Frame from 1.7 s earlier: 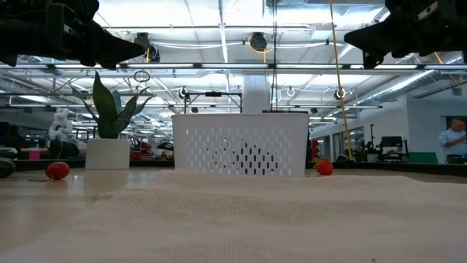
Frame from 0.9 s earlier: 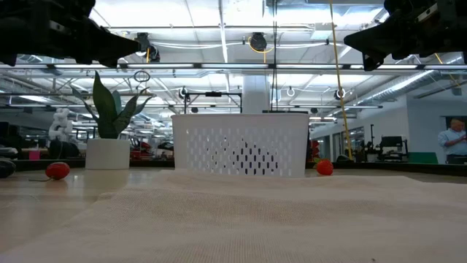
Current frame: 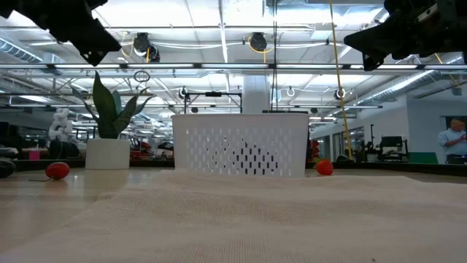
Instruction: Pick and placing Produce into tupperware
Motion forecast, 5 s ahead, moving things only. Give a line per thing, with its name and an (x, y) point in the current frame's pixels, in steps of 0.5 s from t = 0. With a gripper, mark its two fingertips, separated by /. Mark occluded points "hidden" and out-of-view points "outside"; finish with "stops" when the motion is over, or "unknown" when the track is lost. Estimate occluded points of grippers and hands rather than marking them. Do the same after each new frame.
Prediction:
robot's left gripper: (120, 48)/(118, 45) (111, 59)/(109, 57) (86, 87)/(84, 85) (100, 102)/(97, 101) (88, 97)/(83, 96) (78, 94)/(73, 91) (99, 97)/(74, 86) (87, 131)/(47, 130) (96, 139)/(42, 145) (98, 150)/(41, 160) (96, 154)/(39, 163)
robot's right gripper: (344, 40)/(344, 40) (344, 41)/(344, 41) (344, 42)/(344, 42) (345, 44)/(345, 44) (345, 46)/(345, 46) (345, 46)/(345, 46) (342, 55)/(342, 55) (342, 54)/(342, 54) (341, 52)/(341, 52) (339, 57)/(339, 57) (338, 57)/(338, 57)

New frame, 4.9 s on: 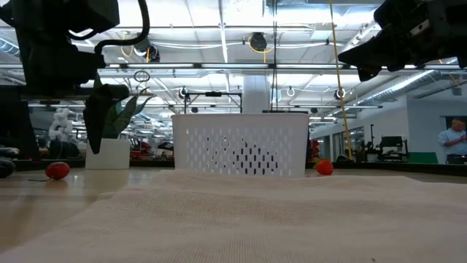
red cherry with stem: (58, 171) (58, 171) (58, 171) (58, 171) (58, 171) (58, 171) (58, 171) (58, 171) (58, 170) (60, 169) (63, 159)
robot's left gripper: (97, 153)/(41, 163) (85, 166)/(26, 175) (92, 167)/(41, 174) (88, 168)/(42, 174) (88, 167)/(49, 172) (86, 169)/(41, 173) (78, 170)/(39, 172) (77, 174)/(45, 177) (72, 181)/(49, 183) (64, 181)/(57, 181) (72, 165)/(71, 165)

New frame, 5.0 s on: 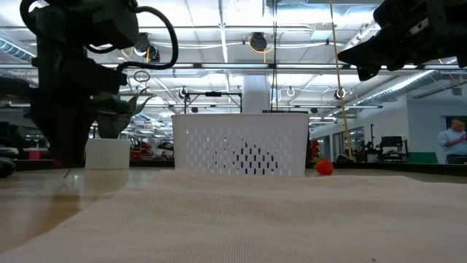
red cherry with stem: (63, 159) (87, 132) (124, 94) (149, 85) (180, 80) (222, 89) hidden hidden hidden hidden hidden
robot's left gripper: (72, 165)/(71, 165) (96, 138)/(95, 138) (135, 98)/(134, 98) (158, 90)/(157, 90) (190, 85)/(188, 85) (231, 93)/(230, 93) (242, 127)/(241, 127) (230, 137)/(229, 136) (228, 140)/(227, 139) (228, 149)/(227, 149) (225, 153)/(223, 153)

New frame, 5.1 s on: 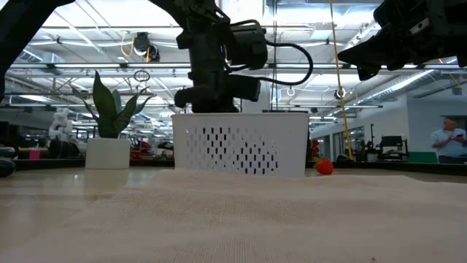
robot's left gripper: (221, 156)/(219, 157) (220, 157)/(219, 157) (221, 157)/(220, 157) (227, 156)/(226, 156) (225, 158)/(223, 159) (226, 158)/(222, 159) (225, 143)/(220, 143) (211, 114)/(211, 114) (209, 72)/(208, 71) (200, 54)/(200, 54) (174, 37)/(174, 37)

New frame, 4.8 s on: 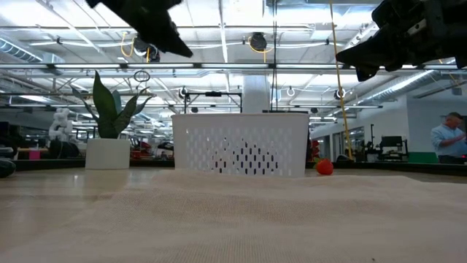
robot's left gripper: (191, 55)/(190, 55) (164, 17)/(164, 17) (148, 17)/(148, 17) (122, 25)/(122, 25) (122, 47)/(122, 47) (120, 69)/(119, 69) (120, 69)/(119, 69) (120, 69)/(119, 69) (120, 69)/(119, 69) (122, 62)/(121, 62) (122, 63)/(121, 62)
robot's right gripper: (336, 57)/(336, 57) (335, 56)/(335, 56) (335, 56)/(335, 56) (338, 45)/(338, 45) (351, 36)/(351, 36) (349, 48)/(349, 48) (348, 50)/(348, 50) (333, 69)/(333, 69) (329, 84)/(329, 84) (327, 85)/(327, 85) (328, 99)/(328, 99)

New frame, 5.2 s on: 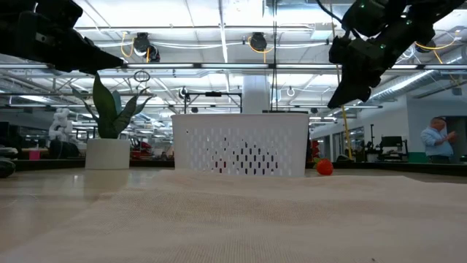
robot's left gripper: (122, 63)/(121, 63) (121, 67)/(120, 67) (119, 73)/(118, 73) (119, 74)/(118, 74) (119, 74)/(118, 74) (119, 74)/(118, 74) (119, 74)/(118, 74) (119, 74)/(118, 74) (119, 74)/(118, 74) (117, 77)/(117, 77) (117, 79)/(116, 79)
robot's right gripper: (328, 107)/(328, 107) (326, 103)/(326, 103) (319, 104)/(319, 104) (320, 110)/(320, 110) (323, 110)/(323, 111) (326, 118)/(328, 124) (317, 144)/(325, 148) (321, 157)/(331, 161) (319, 175)/(329, 177) (318, 172)/(325, 173) (316, 166)/(317, 167)

